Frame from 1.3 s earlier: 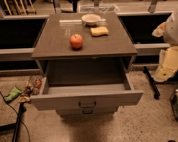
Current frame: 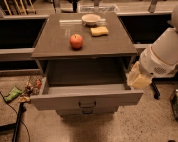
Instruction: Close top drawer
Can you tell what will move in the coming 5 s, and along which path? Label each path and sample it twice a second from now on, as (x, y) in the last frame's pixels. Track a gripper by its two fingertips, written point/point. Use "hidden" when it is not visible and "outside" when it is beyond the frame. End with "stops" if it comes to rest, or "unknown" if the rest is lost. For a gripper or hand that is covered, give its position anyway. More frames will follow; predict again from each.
gray top drawer: (87, 85) (87, 85) (87, 85) (87, 85) (87, 85) (87, 84) (87, 83) (87, 82) (86, 80) (86, 77) (86, 75)
robot gripper: (130, 86)/(128, 83) (130, 86)/(127, 84) (126, 93)/(124, 91) (121, 102)/(120, 100) (117, 103)/(115, 101) (115, 103)/(114, 101) (114, 102)/(112, 101) (114, 100)/(112, 98) (114, 95)/(113, 93) (114, 90)/(113, 88) (113, 85)/(112, 83)

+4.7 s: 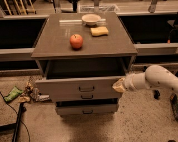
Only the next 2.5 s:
gray top drawer: (86, 76) (86, 74) (86, 71) stops
robot gripper: (114, 88)/(113, 87) (113, 84)/(112, 82) (112, 79)/(111, 77) (112, 79)/(111, 77) (112, 81)/(111, 79) (112, 83)/(110, 81)

